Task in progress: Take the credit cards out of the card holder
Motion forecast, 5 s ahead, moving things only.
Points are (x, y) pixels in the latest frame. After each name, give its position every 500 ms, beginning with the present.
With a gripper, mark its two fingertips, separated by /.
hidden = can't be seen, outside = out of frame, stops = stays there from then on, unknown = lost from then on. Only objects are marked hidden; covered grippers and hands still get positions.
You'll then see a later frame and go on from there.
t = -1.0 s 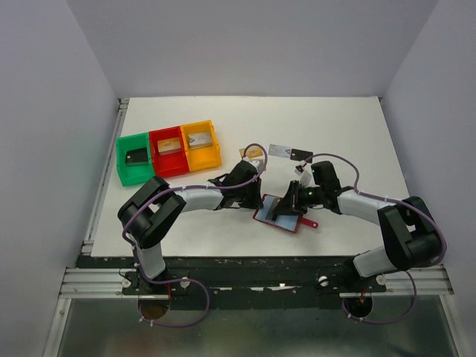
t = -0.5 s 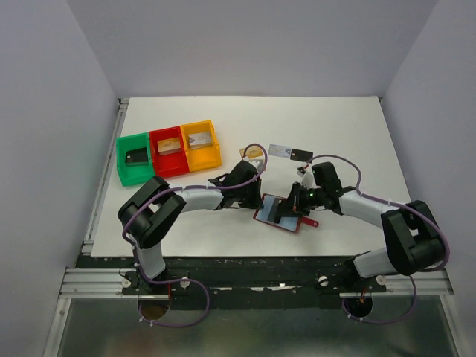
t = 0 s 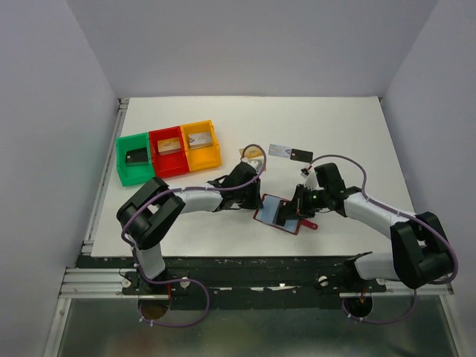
black credit card: (283, 213) (291, 200) (282, 208) (271, 218) (262, 201) (255, 175) (255, 169) (257, 168) (273, 169) (295, 172) (303, 171)
red card holder: (280, 214) (269, 214) stops
robot's left gripper: (262, 206)/(262, 206) (245, 201)/(264, 204) (244, 177)/(255, 188) (260, 199)/(259, 214) (265, 218)/(265, 218) (254, 178)/(254, 178) (248, 163)/(248, 163) (253, 167)/(253, 167) (242, 161)/(242, 168) (222, 165)/(231, 165) (234, 181)/(241, 180)
robot's right gripper: (282, 216)/(282, 216) (293, 205)/(293, 205) (281, 215)/(281, 215) (272, 224)/(272, 224) (268, 225)/(270, 221) (277, 197)/(287, 189) (267, 182)/(273, 177) (261, 176)/(263, 174) (274, 169)/(274, 169) (305, 175)/(305, 175) (305, 172)/(305, 172)

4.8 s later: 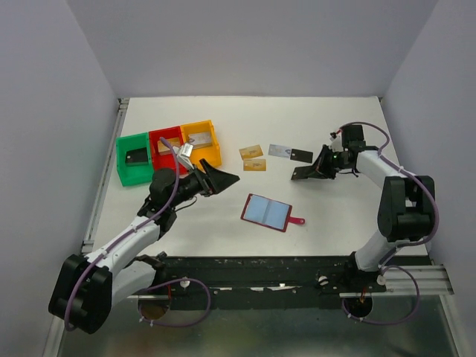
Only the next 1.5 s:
robot's left gripper: (229, 178)/(238, 176) (237, 181)/(242, 182) (238, 182)/(243, 183) (235, 184)/(242, 184)
robot's right gripper: (305, 175)/(305, 175) (306, 170)/(306, 170) (305, 171)/(308, 173) (319, 166)/(325, 171)

